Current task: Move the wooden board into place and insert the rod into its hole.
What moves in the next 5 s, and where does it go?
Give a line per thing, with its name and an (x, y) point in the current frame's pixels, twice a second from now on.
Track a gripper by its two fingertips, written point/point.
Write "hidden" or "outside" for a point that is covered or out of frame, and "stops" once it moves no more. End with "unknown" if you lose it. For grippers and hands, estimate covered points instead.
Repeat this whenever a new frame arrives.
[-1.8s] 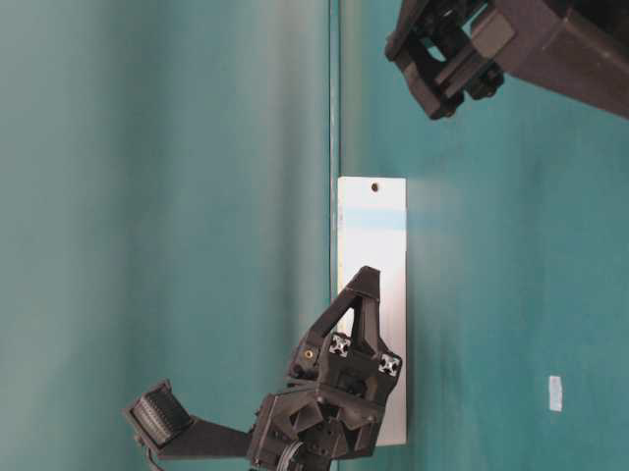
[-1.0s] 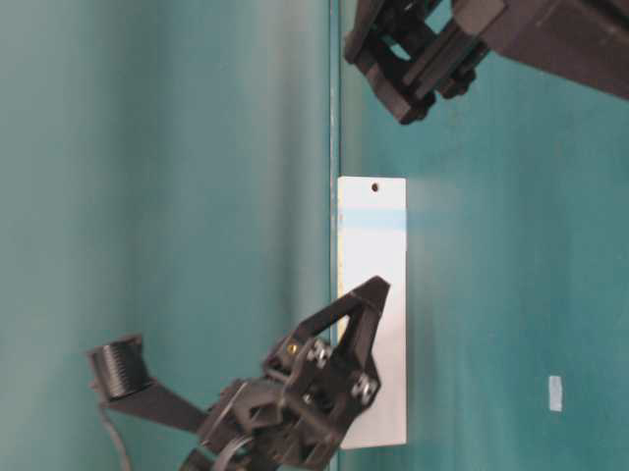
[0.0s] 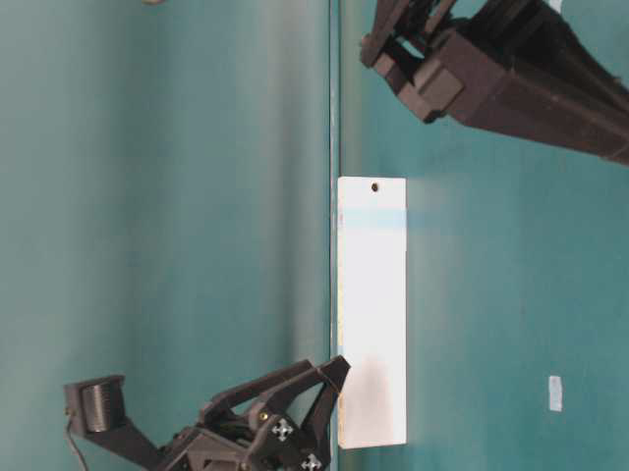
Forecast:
white wooden board: (371, 312) (371, 312) (371, 312) (370, 311) (363, 272) (366, 209) (430, 194) (482, 203) (502, 209) (506, 212) (506, 212)
left gripper: (345, 360)/(311, 363) (382, 341)/(342, 348) (401, 329)/(359, 339) (401, 325)/(374, 331) (398, 286)/(381, 291) (412, 226)/(396, 233) (482, 212)/(463, 219) (534, 225)/(512, 232) (549, 227)/(516, 237) (546, 217)/(500, 233) (543, 209)/(491, 228)

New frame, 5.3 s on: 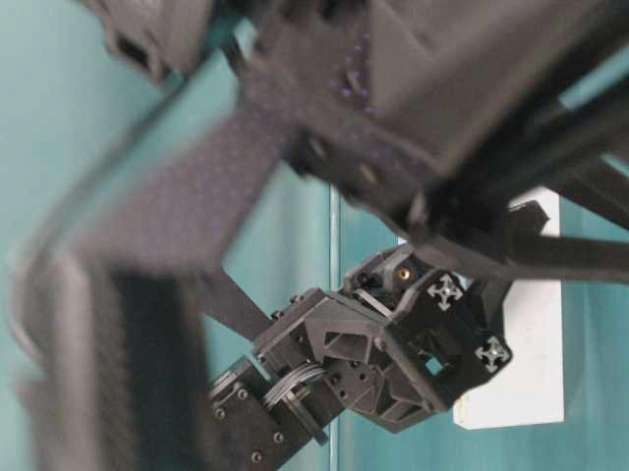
left gripper: (543, 209)/(491, 228) (543, 209)/(491, 228) (545, 212)/(494, 230) (551, 218)/(499, 235) (554, 222)/(502, 238) (555, 223)/(503, 239) (555, 223)/(503, 239) (559, 230)/(507, 245) (562, 235)/(510, 249) (562, 237)/(510, 251) (563, 240)/(511, 254)

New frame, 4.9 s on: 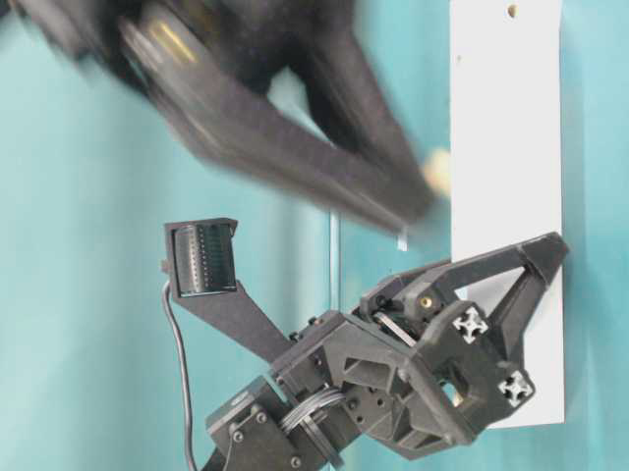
small wooden rod: (437, 175) (328, 53) (277, 41) (332, 45) (369, 51) (391, 52) (412, 54) (434, 56) (456, 59) (452, 55) hidden
left gripper: (563, 240)/(511, 254) (563, 240)/(511, 254) (562, 240)/(514, 253) (561, 239)/(534, 247) (565, 238)/(542, 245) stops
right gripper: (413, 226)/(431, 201) (301, 93)/(318, 73) (249, 72)/(265, 56) (304, 69)/(320, 56) (341, 73)/(358, 61) (362, 74)/(379, 61) (384, 77)/(402, 64) (407, 81)/(425, 67) (429, 85)/(449, 71) (422, 71)/(443, 57) (429, 66)/(450, 53)

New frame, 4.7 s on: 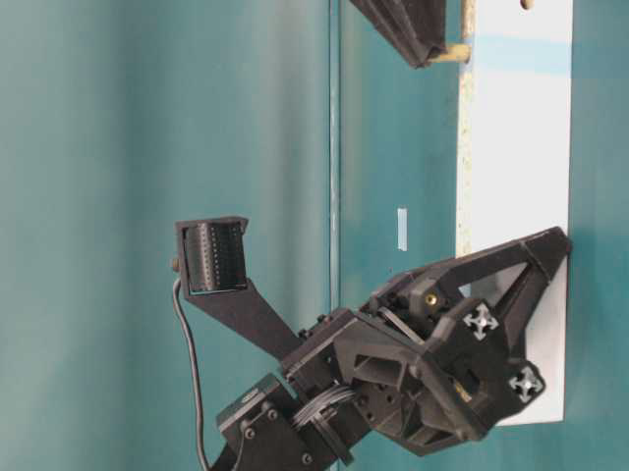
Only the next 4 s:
left gripper: (566, 235)/(544, 242) (566, 235)/(544, 242) (566, 235)/(544, 241) (566, 234)/(544, 241) (566, 234)/(544, 240) (566, 234)/(544, 240) (557, 256)/(521, 263) (547, 284)/(492, 291) (541, 300)/(476, 307)
right gripper: (420, 66)/(440, 52) (435, 67)/(456, 53) (450, 68)/(471, 54) (445, 68)/(474, 46) (439, 69)/(477, 38) (415, 62)/(449, 35) outside outside outside

